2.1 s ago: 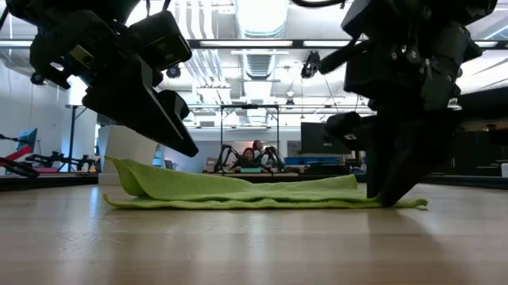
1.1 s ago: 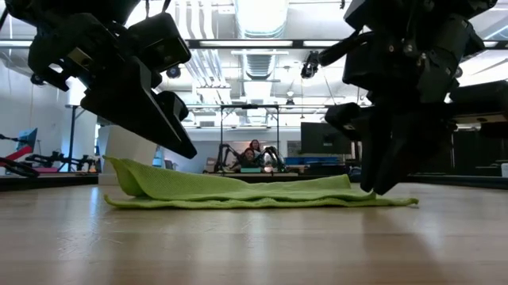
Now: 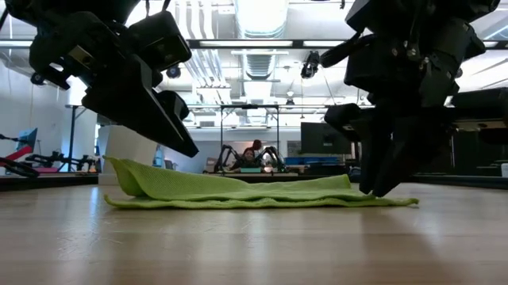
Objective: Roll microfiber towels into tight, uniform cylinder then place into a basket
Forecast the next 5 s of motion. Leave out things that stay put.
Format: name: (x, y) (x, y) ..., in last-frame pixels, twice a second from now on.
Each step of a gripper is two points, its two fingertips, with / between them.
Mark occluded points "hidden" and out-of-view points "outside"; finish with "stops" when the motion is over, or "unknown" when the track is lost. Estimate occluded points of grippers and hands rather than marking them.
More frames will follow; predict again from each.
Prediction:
green microfiber towel: (251, 192) (251, 192) (251, 192) (251, 192) (256, 193) (268, 194) (281, 195) (289, 196) (295, 197) (302, 197) (302, 197)
robot's left gripper: (195, 151)/(181, 142) (195, 151)/(181, 142) (195, 150)/(181, 142) (195, 150)/(181, 142) (195, 130)/(176, 121) (194, 128)/(176, 118) (195, 126)/(177, 116) (209, 160)/(202, 162) (204, 197)/(194, 203) (210, 125)/(202, 117) (209, 130)/(200, 123)
robot's right gripper: (374, 194)/(364, 191) (371, 195)/(359, 191) (373, 203)/(364, 201) (369, 195)/(365, 194) (360, 152)/(360, 152) (388, 144)/(388, 144) (421, 198)/(421, 198) (434, 203)/(434, 203) (450, 207)/(445, 206) (456, 129)/(451, 130) (460, 187)/(437, 184)

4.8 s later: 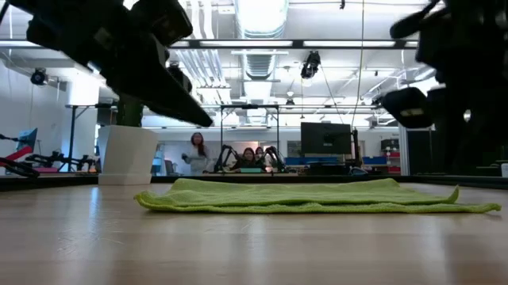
green microfiber towel: (302, 197) (302, 197) (302, 197) (304, 197) (306, 197) (307, 197) (322, 195) (349, 192) (361, 200) (373, 182) (369, 181)
robot's left gripper: (210, 120)/(202, 112) (209, 130)/(200, 123) (209, 130)/(200, 123) (209, 130)/(200, 123) (209, 130)/(200, 123) (211, 127)/(203, 120) (210, 128)/(202, 121) (211, 124)/(203, 117) (212, 123)/(204, 114) (217, 116)/(209, 106) (296, 78)/(293, 61)
robot's right gripper: (455, 169)/(446, 169) (462, 188)/(426, 182) (457, 205)/(434, 199) (449, 203)/(442, 201) (458, 202)/(444, 199) (456, 198)/(443, 196) (438, 173)/(438, 173) (467, 124)/(467, 124) outside (455, 74)/(455, 74) (408, 79)/(408, 79)

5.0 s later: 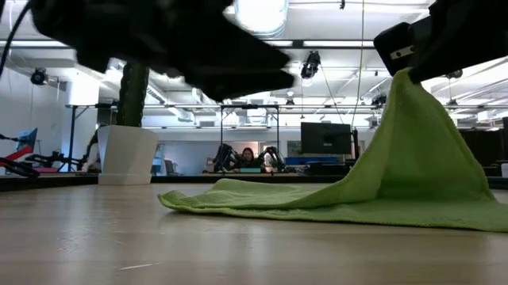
green microfiber towel: (369, 181) (367, 185) (367, 182) (366, 179) (362, 176) (361, 175) (361, 175) (360, 175) (359, 174) (357, 172) (353, 167)
robot's left gripper: (296, 78)/(293, 61) (391, 95)/(413, 85) (377, 112)/(399, 108) (328, 186)/(340, 194) (263, 181)/(265, 191) (211, 178)/(206, 190) (186, 175)/(181, 189) (183, 177)/(177, 187) (182, 188)/(177, 200) (188, 184)/(184, 196) (189, 184)/(189, 184)
robot's right gripper: (408, 79)/(408, 79) (397, 86)/(397, 86) (401, 91)/(401, 91) (398, 88)/(397, 88) (402, 80)/(402, 80) (407, 80)/(407, 80) (410, 86)/(410, 86) (392, 84)/(392, 84) (388, 71)/(388, 71) stops

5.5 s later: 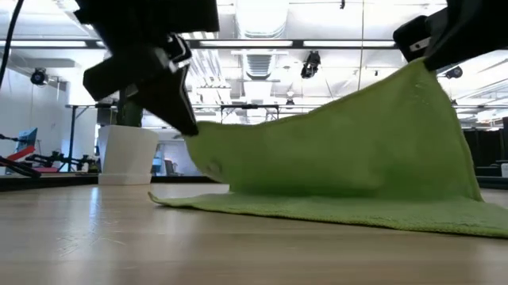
green microfiber towel: (349, 163) (365, 152) (377, 156) (381, 175) (381, 168) (384, 162) (380, 178) (375, 194) (371, 205) (368, 210) (366, 210)
robot's left gripper: (196, 132)/(196, 132) (193, 130)/(193, 130) (197, 124)/(197, 124) (196, 126)/(196, 126) (194, 134)/(194, 134) (198, 131)/(198, 131) (195, 142)/(195, 142) (190, 150)/(190, 150) (184, 164)/(184, 164) (179, 161)/(176, 171) (163, 127)/(158, 137)
robot's right gripper: (424, 67)/(423, 67) (498, 37)/(498, 37) outside outside outside outside outside outside outside outside/(474, 181) outside/(486, 164)

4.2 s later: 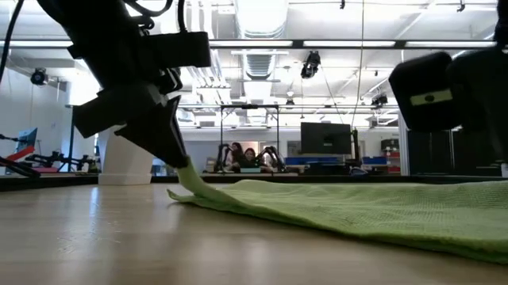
green microfiber towel: (369, 210) (367, 210) (366, 211) (365, 211) (350, 210) (293, 212) (280, 221) (278, 224) stops
robot's left gripper: (186, 162)/(185, 164) (157, 156)/(153, 167) (209, 101)/(206, 109) (306, 108)/(319, 111) (391, 179)/(418, 183) (279, 219)/(276, 235) (255, 212)/(231, 233) (249, 210)/(226, 231) (263, 185)/(242, 200) (271, 159)/(255, 169) (260, 160)/(241, 173)
robot's right gripper: outside outside/(475, 149) outside/(499, 184) (482, 120)/(468, 117) (480, 144)/(480, 144) (415, 113)/(415, 113) (364, 163)/(364, 163) (418, 235)/(417, 235) (444, 190)/(438, 188) (464, 203)/(400, 172) (465, 228)/(413, 196)

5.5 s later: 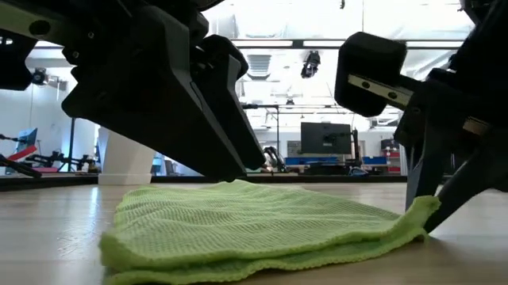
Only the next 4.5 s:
green microfiber towel: (260, 226) (248, 196) (231, 173) (224, 167) (226, 172) (223, 173) (212, 160) (204, 154) (206, 175) (204, 188)
robot's left gripper: (259, 160)/(241, 171) (239, 142)/(213, 146) (259, 103)/(265, 78) (255, 109)/(269, 77) (221, 148)/(231, 134) (204, 154)/(204, 152) (195, 50)/(195, 50) (154, 106)/(154, 106) (158, 143)/(158, 143) (159, 178)/(159, 178)
robot's right gripper: (420, 227)/(419, 226) (358, 103)/(358, 103) (288, 74)/(288, 74) (272, 93)/(272, 93) (270, 102)/(270, 102) (271, 116)/(271, 116) (275, 101)/(275, 101) (260, 103)/(260, 103) (251, 140)/(251, 140) (248, 168)/(248, 168)

